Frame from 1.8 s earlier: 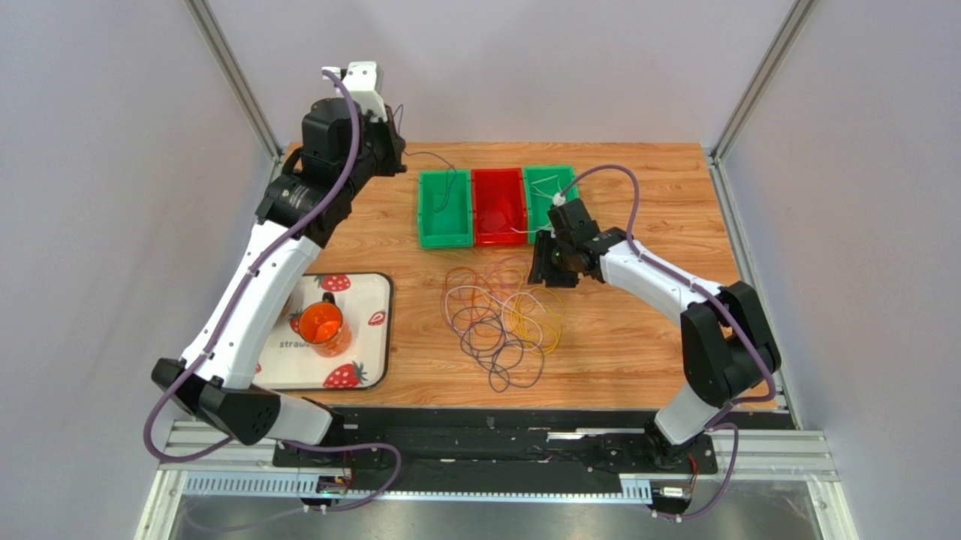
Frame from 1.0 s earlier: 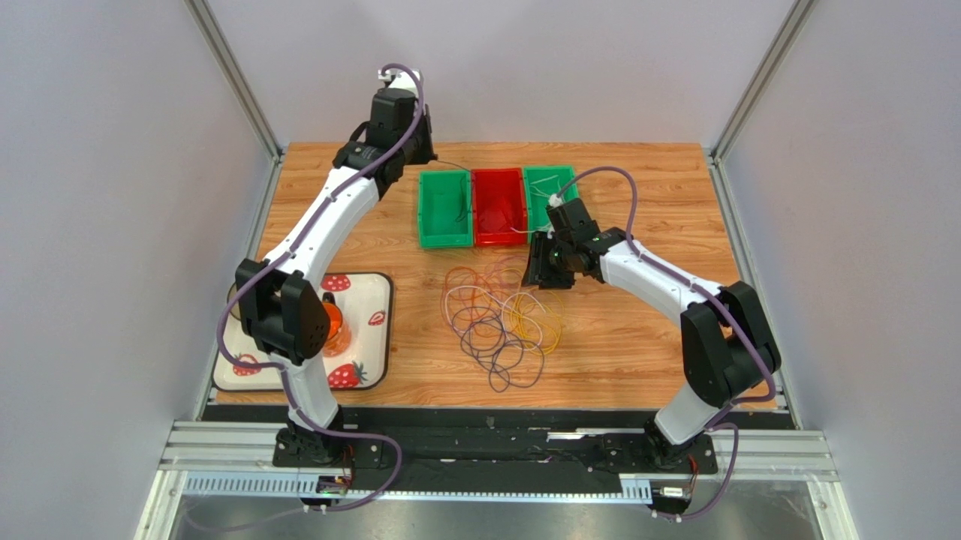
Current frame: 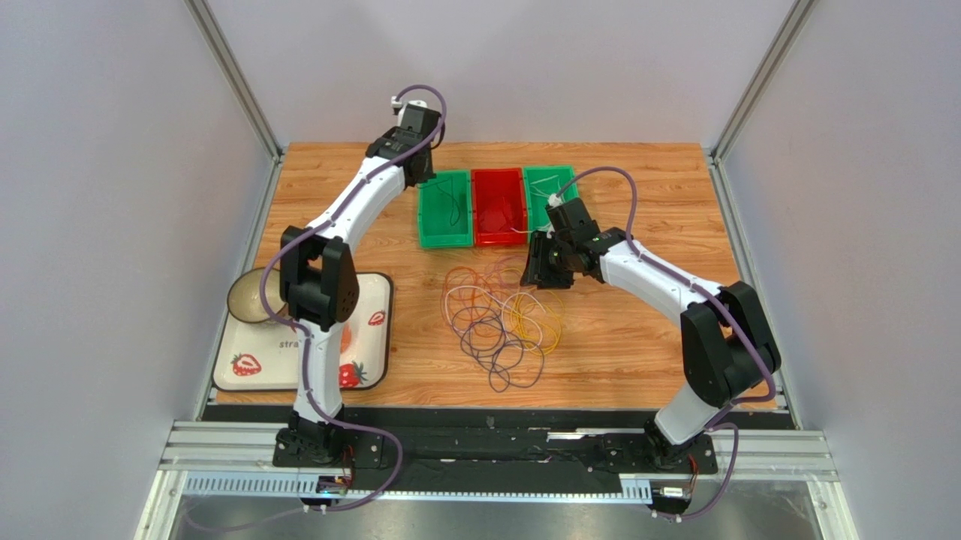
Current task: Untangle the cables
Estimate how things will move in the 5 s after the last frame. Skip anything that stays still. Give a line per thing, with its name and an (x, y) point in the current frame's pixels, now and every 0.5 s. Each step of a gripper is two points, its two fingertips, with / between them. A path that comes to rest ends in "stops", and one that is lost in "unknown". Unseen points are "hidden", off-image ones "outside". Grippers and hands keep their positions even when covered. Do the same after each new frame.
orange cable: (473, 294) (473, 294) (473, 294) (473, 294) (473, 294) (473, 294) (473, 294) (473, 290) (465, 235) (461, 199) (472, 272)
robot's left gripper: (415, 175)/(415, 175) (446, 184)/(446, 184) (467, 196)/(467, 196) (441, 212)/(465, 206) (427, 187)/(457, 180) (426, 276)/(454, 275) (439, 279)/(463, 278) (455, 276)/(455, 276) (452, 211)/(452, 211) (412, 149)/(412, 149) (453, 292)/(453, 292)
robot's right gripper: (522, 283)/(536, 286) (521, 283)/(536, 285) (521, 283)/(536, 285) (521, 283)/(536, 285) (522, 278)/(537, 279) (524, 277)/(542, 278) (522, 283)/(539, 283) (523, 286)/(540, 286) (525, 285)/(542, 284) (531, 280)/(548, 280) (543, 266)/(562, 267)

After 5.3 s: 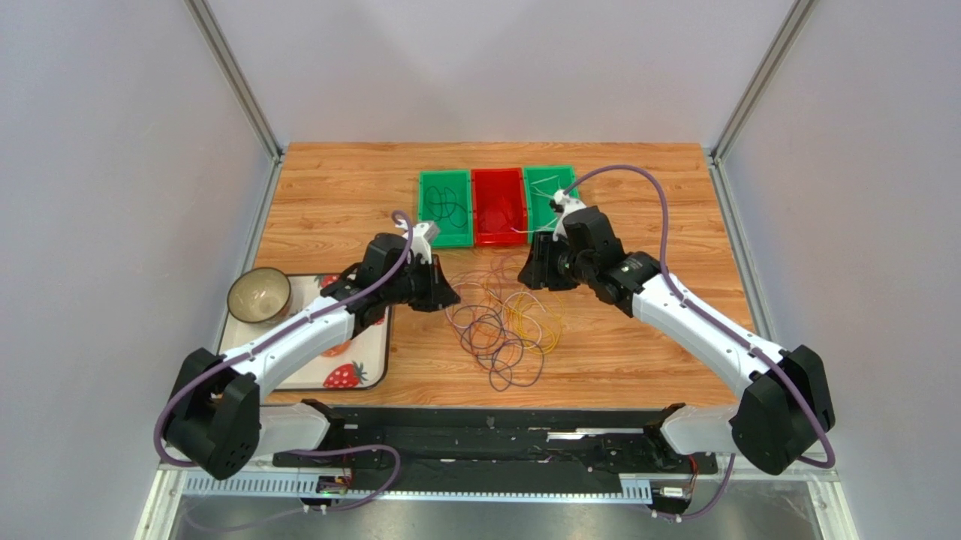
orange cable: (476, 314) (478, 318) (478, 318) (478, 318) (478, 318) (478, 318) (478, 318) (479, 316) (483, 262) (510, 203) (529, 183)
robot's left gripper: (458, 299)/(458, 299) (450, 303)/(450, 303) (449, 303)/(449, 303) (449, 303)/(449, 303) (451, 307)/(451, 307) (451, 308)/(451, 308) (451, 308)/(451, 308) (446, 306)/(454, 306) (405, 270)/(440, 270) (334, 236)/(336, 241) (281, 224)/(253, 241)
robot's right gripper: (518, 279)/(536, 278) (486, 302)/(501, 298) (474, 298)/(489, 293) (474, 298)/(488, 294) (483, 306)/(498, 302) (485, 312)/(493, 310) (487, 312)/(494, 310) (493, 310)/(493, 310) (491, 253)/(491, 253) (535, 186)/(535, 186) (559, 161)/(559, 161)

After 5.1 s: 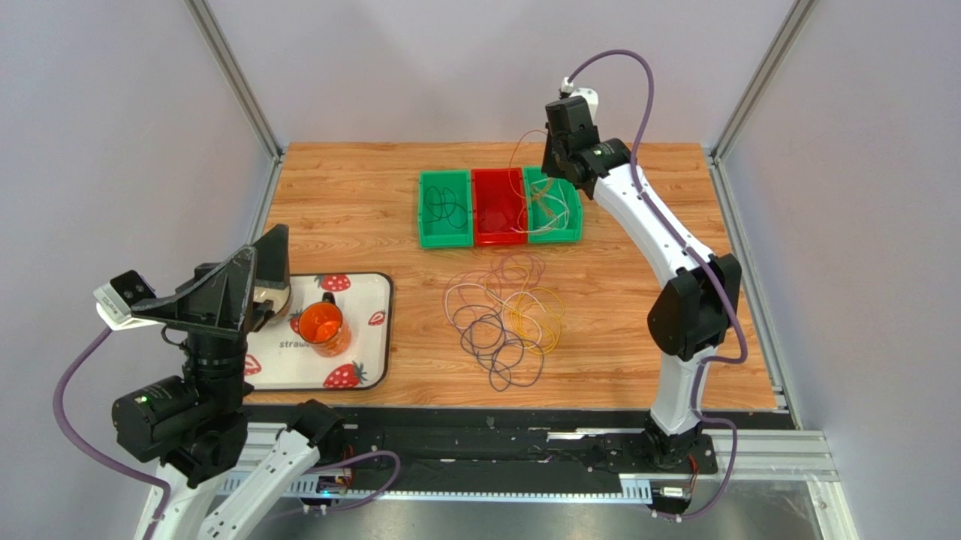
orange cable: (535, 177) (543, 180) (547, 192) (551, 204) stops
robot's left gripper: (280, 223)/(250, 241) (268, 218)/(236, 238) (255, 216)/(242, 225) (251, 217)/(243, 223) (254, 212)/(239, 226) (312, 216)/(326, 210) (386, 247)/(422, 239) (414, 267)/(444, 266) (444, 251)/(467, 255) (453, 266)/(477, 273) (455, 274)/(475, 281)
robot's right gripper: (557, 164)/(557, 164) (562, 167)/(562, 167) (553, 166)/(565, 168) (552, 174)/(568, 176) (552, 187)/(575, 191) (557, 205)/(581, 209) (537, 284)/(559, 287) (532, 283)/(553, 286) (530, 286)/(550, 287) (528, 288)/(547, 289) (525, 291)/(544, 292)

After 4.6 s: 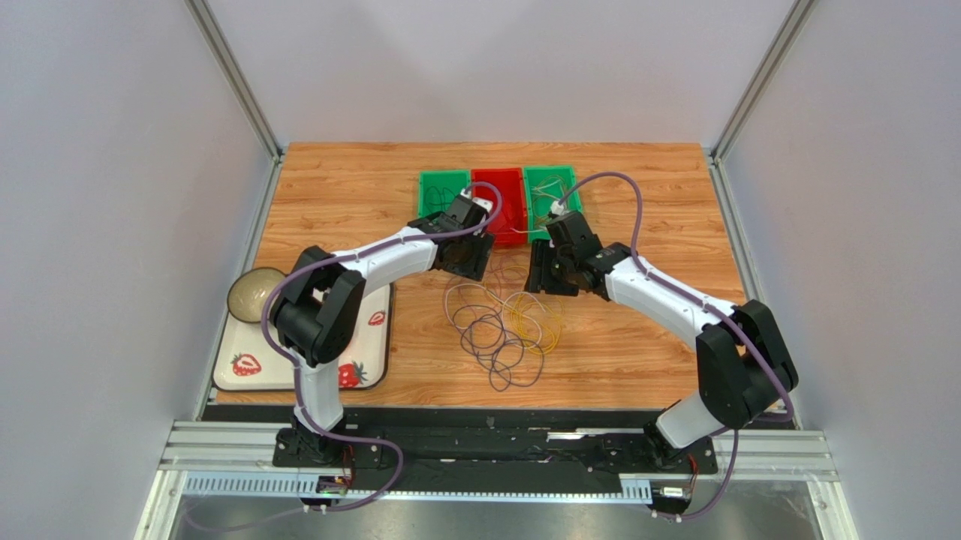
thin pink cable: (480, 293) (480, 293) (480, 293) (478, 290) (466, 278) (460, 259) (468, 241) (469, 238) (470, 237) (470, 226) (467, 186)
robot's left gripper: (454, 267)/(478, 274) (454, 276)/(473, 282) (463, 273)/(463, 273) (461, 266)/(461, 266) (451, 221)/(451, 221) (436, 173)/(436, 173) (436, 172)/(436, 172) (440, 175)/(440, 175) (442, 176)/(442, 176) (431, 188)/(445, 191) (361, 261)/(395, 265)
robot's right gripper: (527, 289)/(546, 290) (524, 292)/(543, 293) (523, 293)/(541, 294) (522, 295)/(540, 297) (523, 293)/(541, 294) (521, 283)/(541, 284) (499, 255)/(521, 245) (463, 267)/(484, 250) (456, 249)/(468, 239) (462, 241)/(462, 241) (461, 175)/(461, 175)

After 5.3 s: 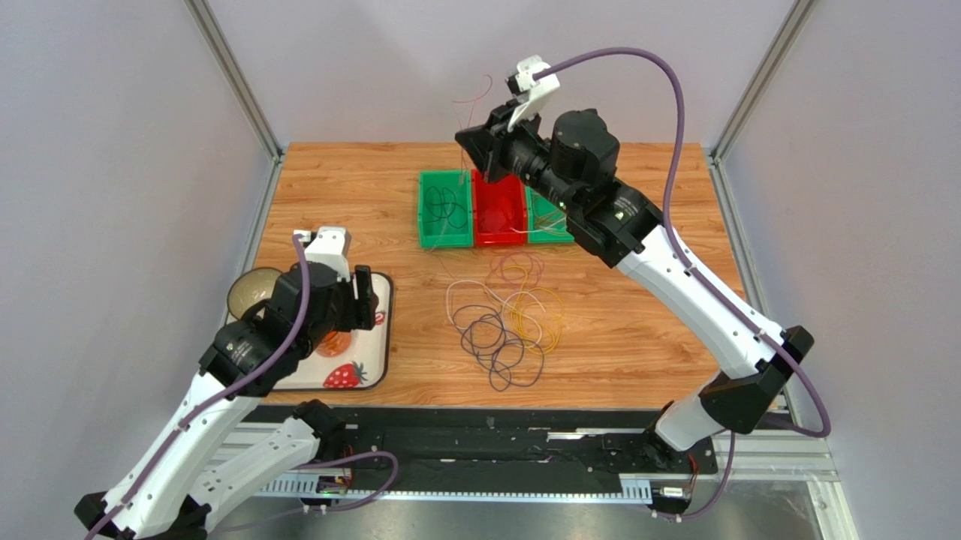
thin pink cable: (463, 150) (490, 103) (545, 83) (571, 110) (579, 133) (587, 152) (605, 158) (576, 177) (558, 193) (554, 202) (554, 206)
robot's right gripper: (459, 133)/(459, 133) (506, 52)/(506, 52) (562, 36)/(562, 36) (580, 55)/(580, 55) (577, 88)/(577, 88) (582, 134)/(582, 134) (613, 159)/(613, 159) (574, 154)/(574, 154) (546, 172)/(546, 172) (545, 188)/(545, 188) (551, 196)/(551, 196)

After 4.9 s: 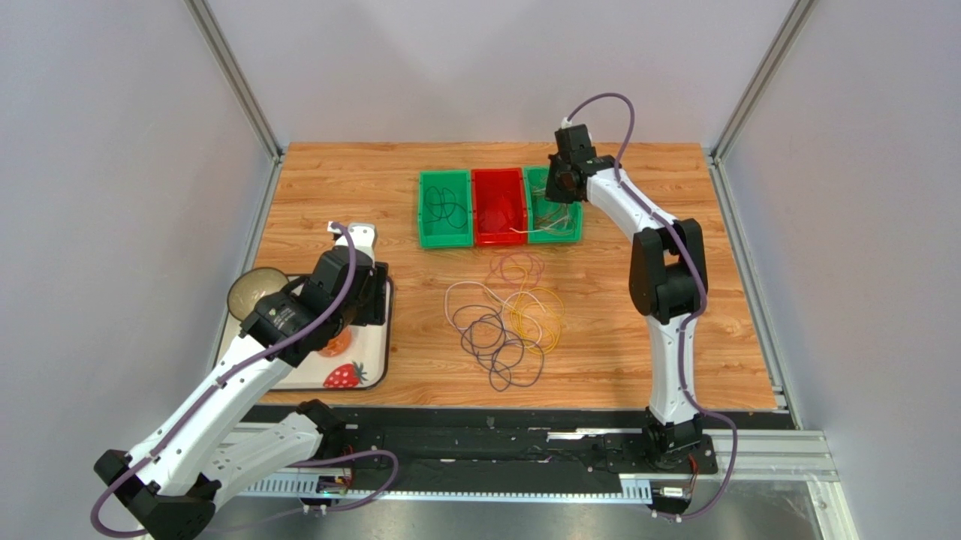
red cable: (515, 270) (515, 270) (515, 270) (515, 270) (515, 270) (515, 270) (515, 270) (515, 270) (510, 270) (499, 276) (474, 271)
robot's left gripper: (355, 299)/(382, 302) (355, 299)/(381, 302) (356, 300)/(382, 302) (383, 293)/(408, 296) (363, 289)/(389, 293) (350, 300)/(376, 304) stops
robot's right gripper: (551, 199)/(551, 199) (543, 197)/(557, 199) (549, 176)/(569, 179) (528, 233)/(546, 236) (504, 255)/(520, 256) (490, 256)/(508, 257) (489, 261)/(510, 262) (484, 264)/(501, 264) (490, 267)/(490, 267) (475, 272)/(475, 272) (443, 254)/(443, 254)

